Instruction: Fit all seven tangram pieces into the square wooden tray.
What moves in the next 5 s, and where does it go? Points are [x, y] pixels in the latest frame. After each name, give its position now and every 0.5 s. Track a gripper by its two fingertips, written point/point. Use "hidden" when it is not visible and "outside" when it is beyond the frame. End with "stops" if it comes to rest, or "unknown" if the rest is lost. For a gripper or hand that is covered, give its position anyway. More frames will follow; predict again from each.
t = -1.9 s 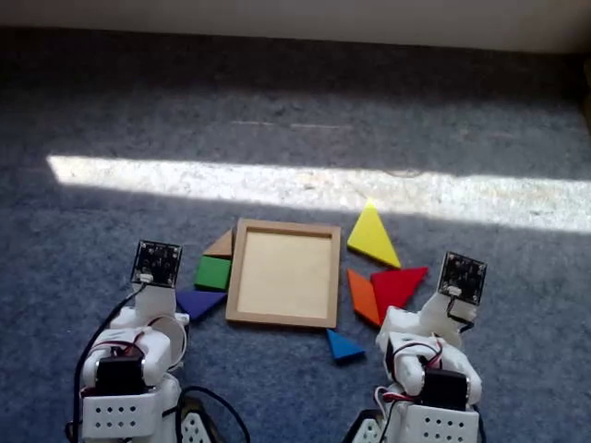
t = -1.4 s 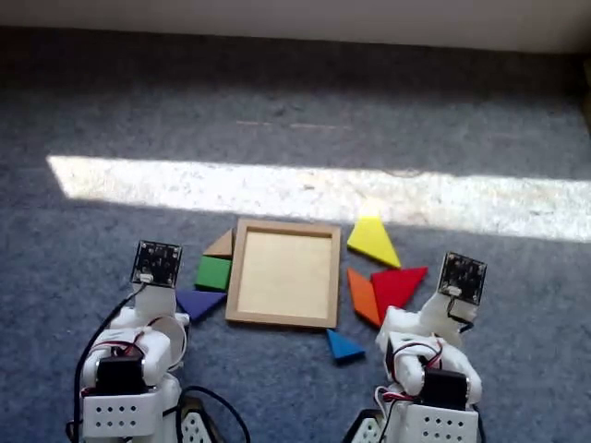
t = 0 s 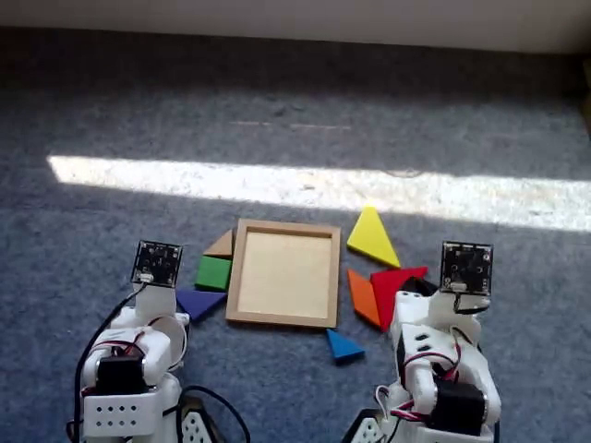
large yellow triangle: [372, 237] [372, 237] [372, 237] [373, 237] [374, 238] [377, 238] [376, 233] [376, 228] [342, 245] [316, 265] [316, 268]
right gripper: [409, 278]/[418, 280] [404, 242]/[423, 240] [366, 236]/[401, 229] [354, 243]/[391, 234] [354, 245]/[390, 235] [357, 244]/[389, 235] [357, 238]/[388, 230] [357, 232]/[388, 225] [322, 246]/[354, 241] [296, 264]/[329, 261] [296, 266]/[328, 265]

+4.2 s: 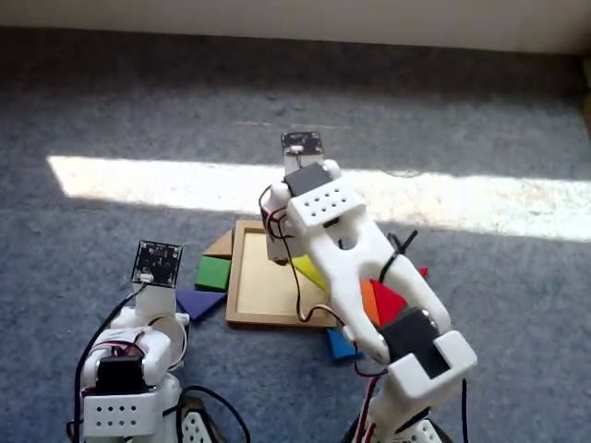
large yellow triangle: [319, 258] [314, 269] [317, 268] [315, 270] [314, 273] stops
right gripper: [299, 258]/[331, 254] [295, 269]/[327, 266] [296, 265]/[329, 264] [296, 265]/[330, 263] [295, 265]/[331, 263] [295, 265]/[332, 262] [306, 264]/[344, 259] [366, 260]/[403, 270] [368, 273]/[405, 292] [370, 275]/[404, 293] [372, 277]/[403, 294]

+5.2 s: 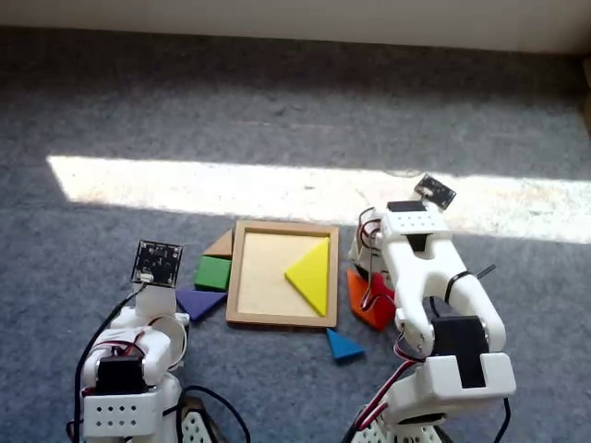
large red triangle: [392, 289] [396, 271] [395, 254] hidden [279, 224] hidden hidden hidden [284, 246] [288, 244] [289, 244]
right gripper: [373, 278]/[403, 294] [377, 262]/[407, 274] [365, 256]/[395, 251] [309, 255]/[331, 234] [279, 247]/[291, 217] [275, 259]/[284, 230] [276, 265]/[284, 236] [274, 259]/[285, 231] [272, 256]/[294, 234] [278, 254]/[302, 231] [294, 249]/[323, 229]

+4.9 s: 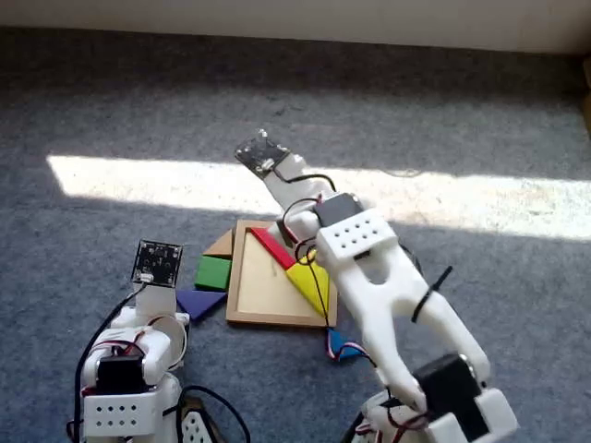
orange parallelogram: hidden hidden hidden [362, 297] [360, 296] [355, 259] [288, 252] [268, 261] [266, 259] [257, 265] [257, 263]
right gripper: [287, 243]/[316, 220] [322, 276]/[354, 264] [337, 290]/[368, 283] [346, 298]/[375, 293] [349, 298]/[371, 294] [344, 261]/[368, 258] [279, 257]/[301, 249] [258, 265]/[279, 258] [256, 262]/[277, 256] [247, 268]/[269, 262] [247, 267]/[268, 259]

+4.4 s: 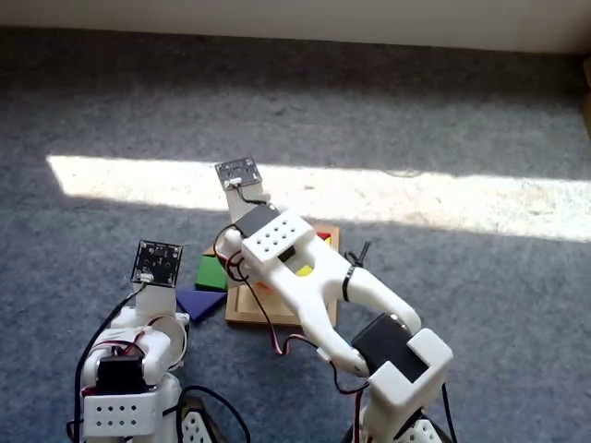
right gripper: [248, 269]/[269, 263] [247, 267]/[268, 260] [246, 265]/[268, 257] [246, 264]/[267, 254] [243, 263]/[268, 251] [240, 262]/[269, 248] [296, 264]/[326, 254] [324, 334]/[350, 319] [330, 353]/[356, 337] [331, 356]/[356, 339] [338, 368]/[359, 349]

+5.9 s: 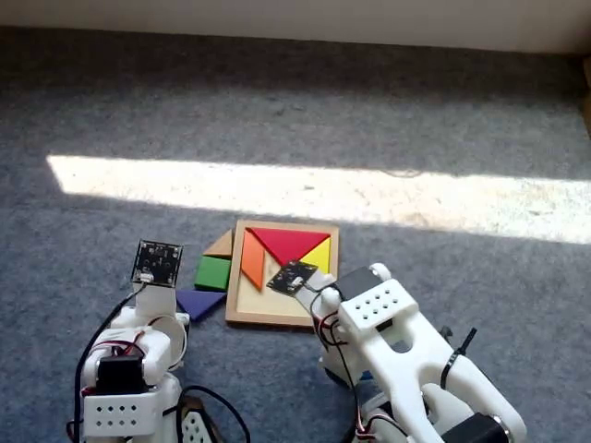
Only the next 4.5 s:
small blue triangle: [356, 366] [344, 328] hidden hidden hidden hidden hidden [269, 293] stops
right gripper: [344, 375]/[362, 359] [332, 334]/[351, 320] [272, 291]/[294, 284] [261, 281]/[283, 288] [263, 291]/[284, 300] [260, 288]/[281, 297] [260, 285]/[280, 296] [261, 278]/[281, 298] [271, 237]/[292, 256] [268, 270]/[292, 275]

